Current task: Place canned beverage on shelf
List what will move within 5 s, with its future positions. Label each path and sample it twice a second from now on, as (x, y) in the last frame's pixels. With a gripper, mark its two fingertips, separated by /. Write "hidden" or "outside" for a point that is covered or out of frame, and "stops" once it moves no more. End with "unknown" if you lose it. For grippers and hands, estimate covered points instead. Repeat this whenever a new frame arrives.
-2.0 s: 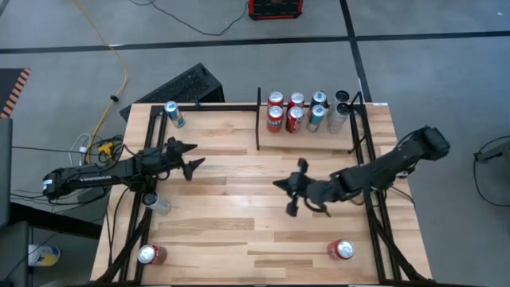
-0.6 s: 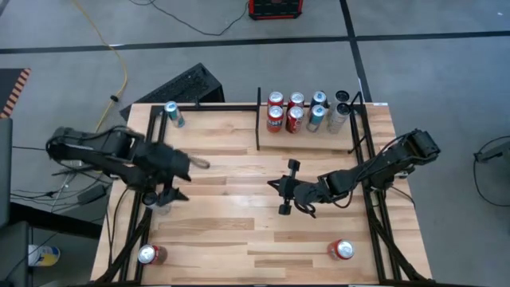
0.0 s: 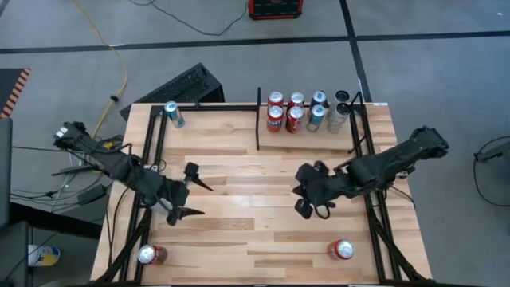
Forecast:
orange-red soda can: (340, 250) (340, 250) hidden hidden hidden (316, 229) (305, 179) (302, 166) stops
robot's left gripper: (214, 191)/(206, 212) (214, 177)/(206, 197) (214, 176)/(205, 196) (214, 175)/(205, 195) (214, 172)/(207, 192) (215, 163)/(210, 184) (215, 165)/(209, 185) (215, 165)/(209, 185) (216, 165)/(209, 185) (238, 159)/(235, 179) (286, 152)/(283, 170)
robot's right gripper: (293, 192)/(293, 192) (333, 232)/(335, 231) (333, 252)/(352, 244) (338, 256)/(360, 246) (332, 253)/(350, 242) (321, 238)/(334, 227) (296, 181)/(306, 170) (294, 168)/(306, 157) (293, 166)/(304, 155) (303, 160)/(314, 146) (310, 176)/(323, 161)

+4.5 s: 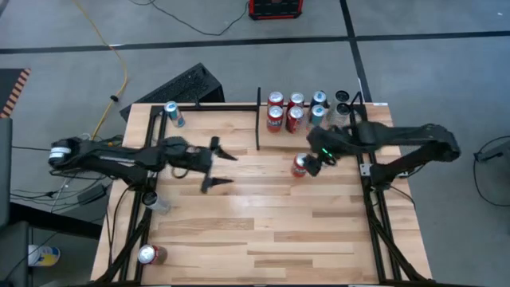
orange-red soda can: (300, 165) (300, 165) (300, 165) (300, 165) (300, 164) (300, 159) (294, 151) (284, 141) (278, 136) stops
robot's left gripper: (238, 159)/(235, 179) (286, 152)/(283, 170) (311, 152)/(309, 169) (310, 150)/(309, 167) (306, 154)/(306, 169) (307, 150)/(306, 164) (297, 134)/(297, 149) (286, 125)/(287, 140) (281, 124)/(284, 138) stops
robot's right gripper: (303, 160)/(314, 146) (310, 176)/(323, 161) (312, 180)/(325, 164) (312, 179)/(325, 163) (312, 179)/(325, 163) (312, 179)/(325, 163) (312, 179)/(325, 163) (313, 179)/(326, 163) (312, 174)/(325, 159) stops

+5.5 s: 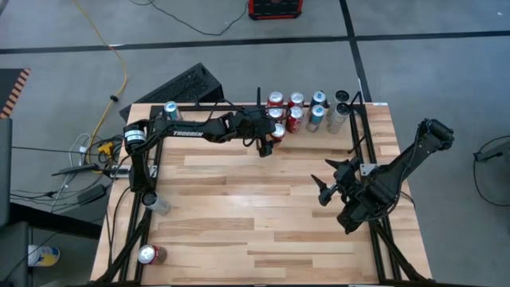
robot's left gripper: (279, 122)/(282, 138) (279, 122)/(282, 138) (278, 121)/(281, 137) (277, 119)/(281, 137) (277, 118)/(281, 136) (274, 112)/(277, 133) (227, 117)/(231, 137) (198, 122)/(204, 140) stops
robot's right gripper: (312, 174)/(325, 159) (311, 174)/(325, 159) (311, 174)/(325, 159) (311, 174)/(325, 159) (311, 175)/(325, 160) (309, 176)/(322, 162) (282, 172)/(291, 158) (270, 150)/(270, 150) (269, 146)/(269, 146) (269, 143)/(270, 143) (270, 140)/(270, 140)

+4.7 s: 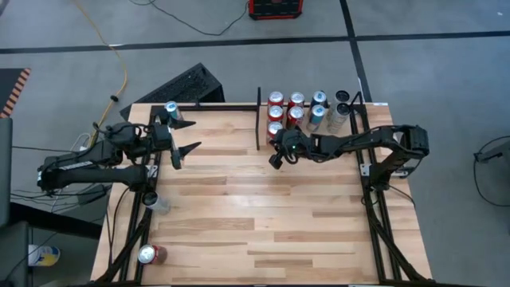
robot's left gripper: (195, 122)/(201, 140) (195, 122)/(201, 140) (197, 134)/(198, 152) (182, 203)/(164, 219) (164, 250)/(146, 266) (166, 246)/(153, 264) (162, 245)/(154, 266) (158, 245)/(155, 266) (157, 244)/(154, 264) (154, 244)/(151, 264) (154, 241)/(151, 261)
robot's right gripper: (270, 141)/(270, 141) (270, 139)/(270, 139) (275, 172)/(275, 171) (282, 183)/(282, 183) (280, 182)/(280, 181) (280, 182)/(280, 181) (274, 190)/(274, 189) stops

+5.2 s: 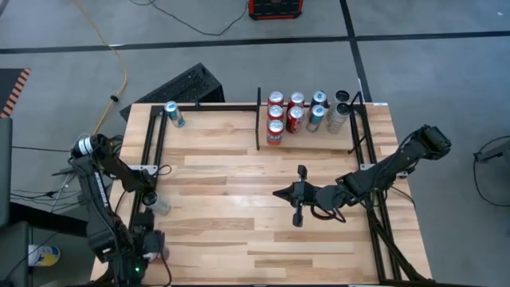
dark red cola can: (155, 255) (155, 255) (155, 255) (154, 254) hidden hidden hidden hidden (223, 200) (243, 193) (250, 194)
robot's left gripper: (154, 238)/(151, 258) (154, 243)/(150, 264) (156, 246)/(152, 266) (156, 247)/(151, 266) (155, 245)/(149, 265) (157, 243)/(151, 260) (166, 235)/(159, 251) (191, 223)/(182, 238) (227, 189)/(220, 202) (250, 185)/(241, 197) (256, 186)/(247, 199)
robot's right gripper: (273, 193)/(273, 193) (273, 192)/(273, 191) (273, 192)/(273, 191) (273, 192)/(273, 192) (273, 192)/(273, 191) (275, 197)/(275, 196) (296, 222)/(296, 221) (299, 215)/(299, 215) (291, 198)/(291, 197) (282, 185)/(282, 185) (286, 196)/(286, 195)

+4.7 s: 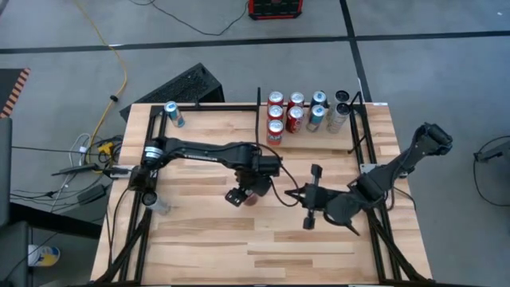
robot's left gripper: (254, 187)/(246, 198) (257, 186)/(248, 199) (258, 186)/(249, 199) (260, 182)/(248, 198) (260, 176)/(248, 193) (231, 164)/(221, 185) (202, 155)/(196, 179) (186, 146)/(184, 169) (196, 147)/(198, 168) (200, 152)/(202, 171) (202, 154)/(204, 174)
robot's right gripper: (285, 192)/(285, 191) (286, 196)/(286, 195) (286, 196)/(286, 195) (286, 193)/(286, 192) (288, 189)/(288, 189) (283, 183)/(283, 182) (271, 178)/(272, 177) (251, 185)/(251, 185) (261, 180)/(261, 179) (253, 187)/(254, 181) (251, 194)/(255, 178)

